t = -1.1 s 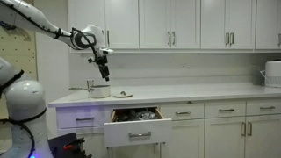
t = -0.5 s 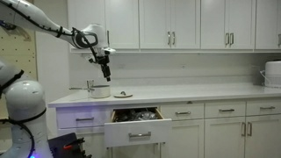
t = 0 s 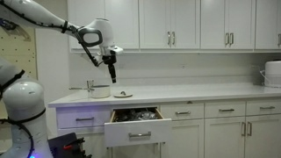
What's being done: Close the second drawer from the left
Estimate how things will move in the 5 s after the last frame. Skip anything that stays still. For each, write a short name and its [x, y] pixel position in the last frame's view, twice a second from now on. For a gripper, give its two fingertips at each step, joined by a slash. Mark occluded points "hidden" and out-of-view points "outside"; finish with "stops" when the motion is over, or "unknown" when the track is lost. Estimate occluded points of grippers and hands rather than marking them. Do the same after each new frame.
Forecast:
gripper: [115, 82]/[113, 77] [120, 89]/[119, 81] [122, 101]/[123, 91] [122, 116]/[123, 105] [124, 132]/[124, 126] [124, 137]/[124, 137] [122, 134]/[122, 134] [121, 129]/[121, 129] [124, 129]/[124, 129] stops

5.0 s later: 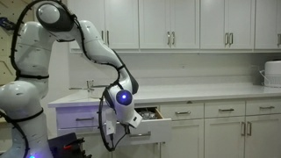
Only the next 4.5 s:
white drawer with metal handle: [138, 127] [138, 126] [137, 124] [137, 122] [136, 120] [136, 117] stops
gripper: [126, 129]/[126, 129] [125, 126]/[125, 125] [123, 125]/[123, 125] [121, 124]/[121, 124] [120, 118]/[120, 118] [117, 114]/[117, 114] [119, 116]/[119, 116] [121, 118]/[120, 117] [125, 121]/[120, 119] [119, 137]/[111, 133]

